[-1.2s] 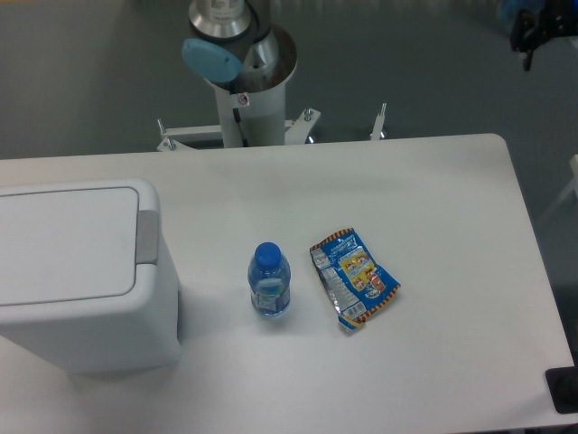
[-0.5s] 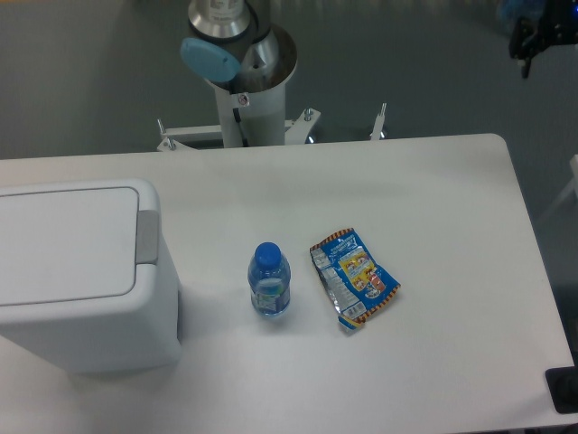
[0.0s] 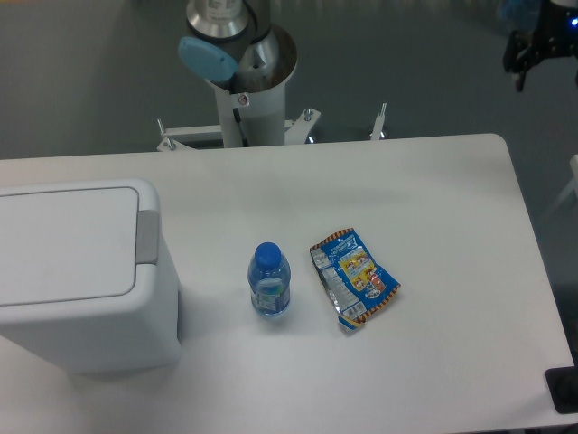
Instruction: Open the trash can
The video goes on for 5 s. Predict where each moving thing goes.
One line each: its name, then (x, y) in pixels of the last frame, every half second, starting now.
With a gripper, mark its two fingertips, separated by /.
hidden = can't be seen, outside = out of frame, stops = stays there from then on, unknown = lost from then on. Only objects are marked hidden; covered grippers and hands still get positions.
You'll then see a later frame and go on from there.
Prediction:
white trash can lid: (65, 244) (65, 244) (65, 244) (65, 244) (65, 244) (65, 244) (65, 244) (65, 244) (65, 244) (65, 244) (46, 242)
gripper: outside/(526, 82) (533, 144)/(479, 158) (432, 194)/(377, 205) (329, 205)/(266, 208) (270, 213)/(204, 210) (240, 232)/(173, 226) (228, 246)/(161, 238) (220, 246)/(153, 237) stops

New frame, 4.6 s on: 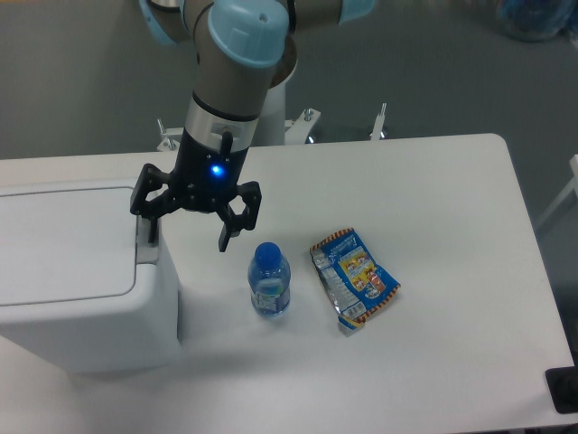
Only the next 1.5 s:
white trash can lid: (65, 244) (41, 241) (17, 238) (4, 237)
gripper: (220, 247)/(154, 239) (221, 248)/(155, 240) (221, 246)/(154, 237) (360, 188)/(288, 186)

